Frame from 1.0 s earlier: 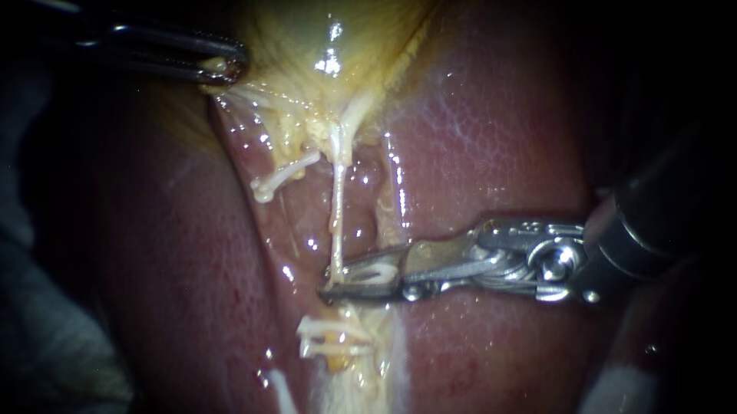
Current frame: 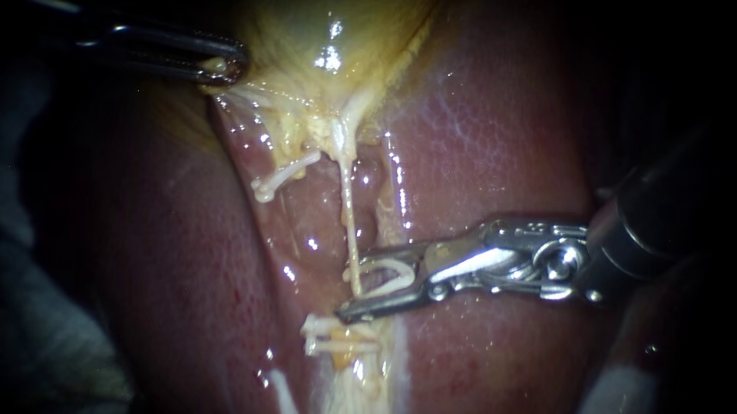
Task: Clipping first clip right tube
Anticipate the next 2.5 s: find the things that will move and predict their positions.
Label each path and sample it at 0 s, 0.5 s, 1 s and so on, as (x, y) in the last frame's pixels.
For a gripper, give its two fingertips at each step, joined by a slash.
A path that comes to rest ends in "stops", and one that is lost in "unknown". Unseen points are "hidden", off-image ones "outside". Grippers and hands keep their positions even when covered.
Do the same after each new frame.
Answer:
white surgical clip: (381, 277) (378, 273) (362, 283) (349, 297) (343, 310) (347, 302)
right gripper: (347, 261)/(337, 313) (346, 252)/(337, 307) (325, 261)/(317, 321) (312, 274)/(307, 338) (303, 289)/(306, 352) (302, 293)/(303, 328)

